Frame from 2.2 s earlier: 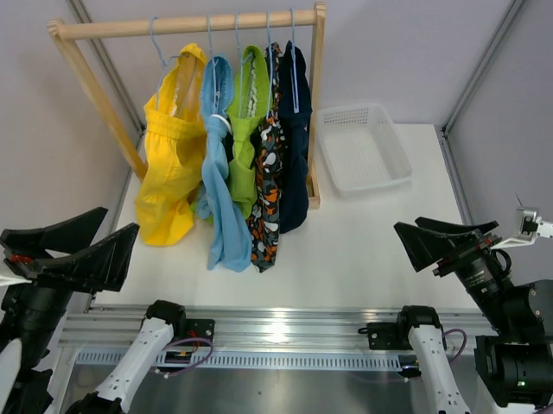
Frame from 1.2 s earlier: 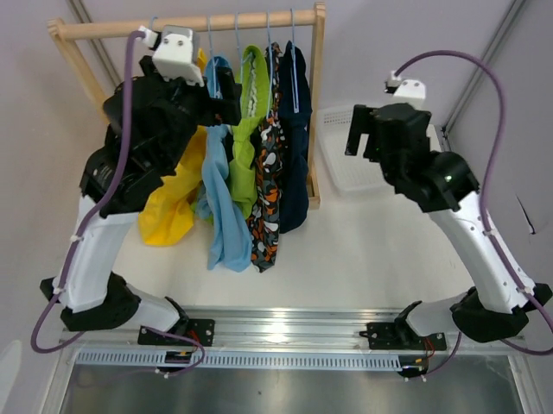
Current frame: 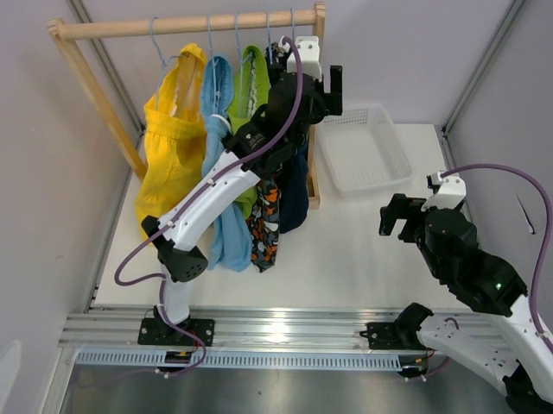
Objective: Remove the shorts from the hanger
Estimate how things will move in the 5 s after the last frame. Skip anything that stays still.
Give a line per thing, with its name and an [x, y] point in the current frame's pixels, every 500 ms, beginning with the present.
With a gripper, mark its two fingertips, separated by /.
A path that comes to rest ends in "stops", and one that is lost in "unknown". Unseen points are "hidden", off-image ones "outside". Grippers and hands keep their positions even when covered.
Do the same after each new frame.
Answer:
navy shorts: [294, 138] [294, 138] [294, 136] [288, 130] [269, 148] [238, 198] [235, 229] [240, 236] [242, 236] [233, 233] [225, 230]
light blue wire hanger: [295, 69] [295, 69] [298, 66] [290, 62] [265, 94] [222, 142] [214, 167] [228, 176] [223, 174] [213, 169] [213, 168]
robot's left gripper: [298, 85]/[336, 87] [287, 84]/[323, 83] [291, 85]/[306, 85] [296, 86]/[296, 86] [254, 89]/[254, 89] [221, 172]/[221, 172] [217, 189]/[217, 189] [221, 203]/[221, 203] [217, 196]/[217, 196] [204, 190]/[204, 190] [211, 195]/[211, 195]
robot's right gripper: [382, 208]/[418, 209] [379, 214]/[415, 214] [377, 213]/[414, 213] [376, 212]/[413, 212] [372, 199]/[408, 197] [342, 188]/[372, 167] [308, 169]/[335, 146] [312, 153]/[312, 153] [338, 168]/[339, 167] [334, 186]/[345, 175] [295, 183]/[317, 162]

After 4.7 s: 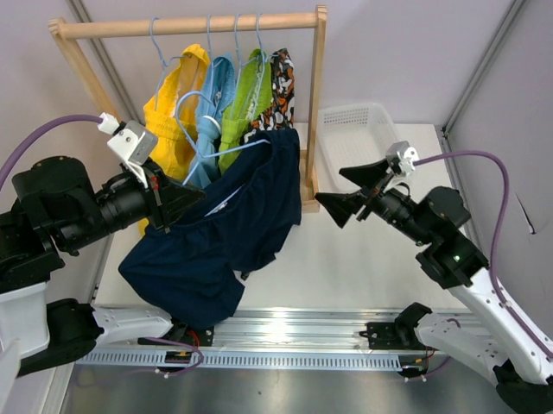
navy shorts: [218, 229] [231, 231] [270, 213] [295, 212] [287, 225] [334, 158] [375, 95] [372, 73] [335, 147] [339, 161] [342, 168]
light blue wire hanger: [208, 166] [217, 170] [237, 167] [238, 144] [256, 138] [198, 134] [145, 131] [124, 126] [135, 130] [140, 133] [146, 134]
robot's left gripper: [205, 191]/[205, 191] [214, 197]/[214, 197] [222, 197]/[222, 197] [222, 186]/[222, 186] [252, 143]/[252, 143] [171, 150]/[171, 150] [146, 153]/[146, 153] [129, 152]/[129, 152] [134, 158]/[134, 158] [143, 158]/[143, 158] [150, 157]/[150, 157]
robot's right gripper: [315, 193]/[338, 170] [294, 167]/[295, 166] [360, 139]/[360, 139] [381, 139]/[381, 139] [326, 158]/[326, 158] outside [367, 45]/[368, 45] outside [354, 80]/[365, 81] [367, 111]/[381, 115] [392, 159]/[392, 159]

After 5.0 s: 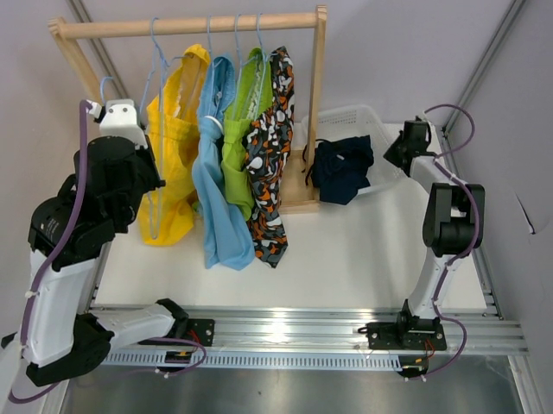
navy shorts: [340, 167] [379, 178] stops
orange camouflage shorts: [268, 157] [268, 157] [268, 157] [268, 157] [268, 157] [268, 157] [268, 157] [268, 157] [268, 157] [267, 159] [256, 175]
light blue wire hanger: [147, 135] [133, 126] [124, 104] [142, 63] [159, 69] [145, 80] [146, 86] [141, 85] stops
light blue wire hanger: [263, 76] [263, 76] [263, 76] [263, 76] [261, 76] [261, 76] [261, 76] [261, 76] [261, 76] [260, 78] [249, 97]
white plastic basket: [352, 151] [396, 162] stops
robot's left gripper: [150, 157]/[150, 157] [131, 144]/[131, 144] [121, 118]/[121, 118] [141, 84]/[141, 84] [160, 82]/[160, 82] [153, 106]/[159, 105] [121, 119]/[155, 112] [127, 115]/[168, 113] [237, 101]/[266, 110] [249, 88]/[280, 92] [273, 98]/[273, 98]
robot's right gripper: [389, 156]/[389, 156] [433, 190]/[433, 190] [428, 141]/[449, 159] [401, 150]/[421, 165] [392, 156]/[413, 171] [377, 165]/[399, 177] [373, 169]/[397, 180] [377, 172]/[401, 182] [377, 176]/[401, 186] [382, 177]/[408, 186] [386, 181]/[410, 191]

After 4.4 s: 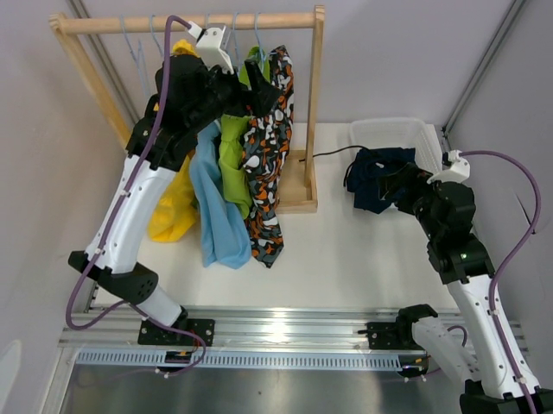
orange camouflage shorts: [268, 157] [258, 173] [247, 189] [237, 205] [239, 221] [258, 220] [280, 213] [291, 213] [284, 222] [331, 178] [386, 120]
light blue wire hanger: [261, 76] [250, 95] [239, 114] [228, 133] [229, 158] [227, 156] [235, 154] [235, 141] [217, 112] [207, 104] [167, 111]
robot's left gripper: [248, 88]/[280, 92] [273, 99]/[274, 99] [261, 78]/[261, 78] [231, 150]/[231, 150] [230, 189]/[230, 189] [227, 196]/[227, 196] [219, 179]/[219, 179] [218, 178]/[218, 178] [200, 157]/[200, 157] [222, 113]/[222, 113] [164, 150]/[164, 150]
robot's right gripper: [381, 177]/[407, 187] [386, 181]/[411, 191] [384, 181]/[408, 190] [362, 173]/[386, 166] [333, 171]/[353, 152] [317, 160]/[317, 160] [383, 145]/[383, 145] [387, 146]/[387, 146] [384, 157]/[384, 157] [317, 174]/[317, 174] outside

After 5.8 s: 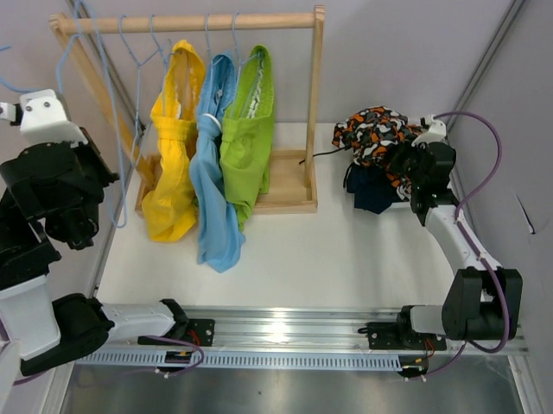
light blue wire hanger: [76, 105] [69, 121] [127, 122] [113, 110] [117, 92] [122, 81] [123, 84] [118, 86] [114, 86] [107, 85] [105, 87]
robot's left gripper: [93, 144]/[93, 144] [75, 151]/[75, 151] [128, 142]/[128, 142] [114, 128]/[114, 128] [120, 105]/[120, 105] [125, 100]/[125, 100] [127, 104]/[127, 104] [114, 139]/[144, 132] [132, 130]/[172, 129] [216, 88]/[244, 91] [222, 87]/[251, 88]
robot's right gripper: [385, 148]/[385, 148] [377, 150]/[403, 157] [377, 154]/[403, 161] [371, 156]/[395, 163] [355, 159]/[379, 163] [342, 163]/[367, 166] [329, 168]/[355, 168] [331, 172]/[357, 172] [335, 170]/[361, 169] [340, 175]/[366, 174] [344, 178]/[372, 176]

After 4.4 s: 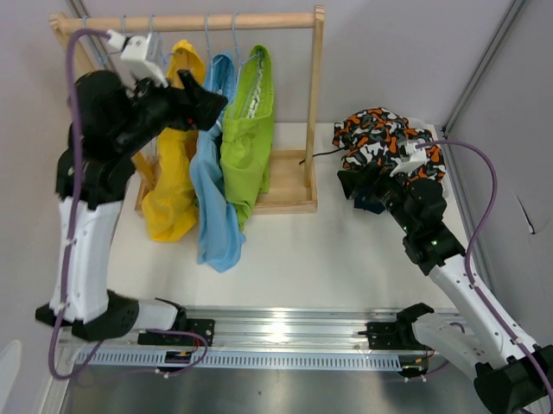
lime green shorts: [248, 136] [248, 136] [247, 136] [240, 134] [231, 144] [229, 195] [224, 220] [249, 219] [276, 216] [256, 243] [398, 107]
light blue wire hanger: [241, 76] [241, 76] [240, 75] [233, 69] [211, 86] [215, 166] [218, 186] [222, 175] [226, 163] [213, 133] [220, 172]
robot's left gripper: [196, 95]/[226, 99] [226, 89]/[254, 91] [230, 92]/[251, 93] [231, 89]/[231, 89] [209, 102]/[209, 102] [208, 183]/[208, 183] [212, 201]/[212, 201] [210, 202]/[210, 202] [214, 196]/[214, 196] [210, 154]/[210, 154] [220, 181]/[220, 181]
robot's right gripper: [340, 172]/[366, 170] [342, 179]/[369, 176] [346, 181]/[373, 179] [348, 180]/[374, 178] [343, 172]/[369, 166] [322, 170]/[343, 151] [294, 184]/[315, 165] [310, 165]/[310, 165] [363, 145]/[363, 145] [303, 189]/[303, 189] outside

